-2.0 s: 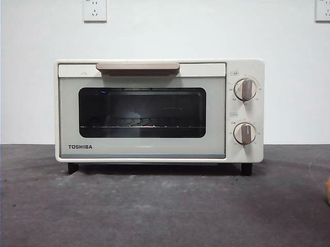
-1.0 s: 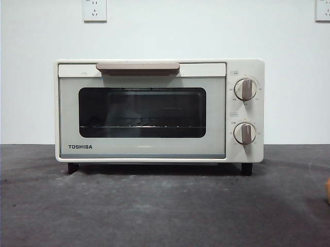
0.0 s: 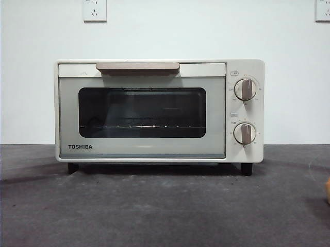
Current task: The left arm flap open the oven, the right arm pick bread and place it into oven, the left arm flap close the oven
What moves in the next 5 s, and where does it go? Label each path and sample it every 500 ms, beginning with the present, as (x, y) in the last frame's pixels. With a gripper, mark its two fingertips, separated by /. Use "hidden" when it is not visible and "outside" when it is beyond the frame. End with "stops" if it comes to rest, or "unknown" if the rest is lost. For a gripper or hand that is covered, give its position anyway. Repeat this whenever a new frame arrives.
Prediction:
bread roll: (328, 190) (328, 190) (328, 190) (328, 190) (328, 190) (328, 190) hidden (329, 186) (326, 140) (329, 46) hidden
left gripper: outside outside outside outside outside outside outside outside outside (73, 16)/(78, 11) (113, 29)/(118, 25)
right gripper: outside outside outside outside outside (324, 170)/(329, 170) (325, 191)/(329, 191) (328, 197)/(329, 200) (329, 137)/(329, 145) outside outside

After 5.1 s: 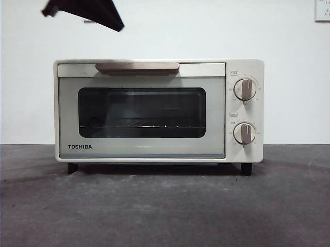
bread roll: hidden hidden hidden hidden hidden hidden hidden (294, 13) (208, 49) (165, 96) (158, 106)
oven door with glass window: (142, 111) (142, 111) (142, 111) (140, 111) (136, 121) (133, 146) (134, 171) stops
left gripper: (119, 31)/(123, 27) (128, 57)/(131, 54) (130, 63)/(134, 61) (127, 69)/(131, 66) (121, 102)/(127, 98) (107, 152)/(114, 145) (105, 171)/(112, 164) outside outside outside outside
right gripper: outside outside outside outside outside outside outside outside (196, 31)/(224, 52) (159, 81)/(182, 95) (152, 94)/(173, 104)

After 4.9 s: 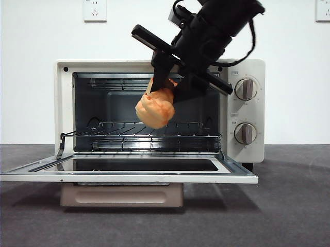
bread roll: (156, 104) (163, 110) (158, 113) (148, 119) (148, 119) (148, 119) (149, 119) (150, 116) (152, 111) (153, 113) (154, 114)
oven door with glass window: (134, 172) (134, 172) (134, 172) (134, 172) (134, 172) (134, 172) (134, 172) (134, 158) (137, 127) (141, 114) (142, 111)
left gripper: outside outside outside outside outside (10, 111)/(16, 105) outside (12, 185)/(17, 180) (37, 130)/(41, 127) (57, 68)/(59, 66) (55, 22)/(57, 19)
right gripper: (151, 93)/(172, 103) (158, 99)/(177, 109) (151, 97)/(181, 114) (183, 56)/(217, 71) (247, 0)/(270, 5) outside outside outside outside outside outside

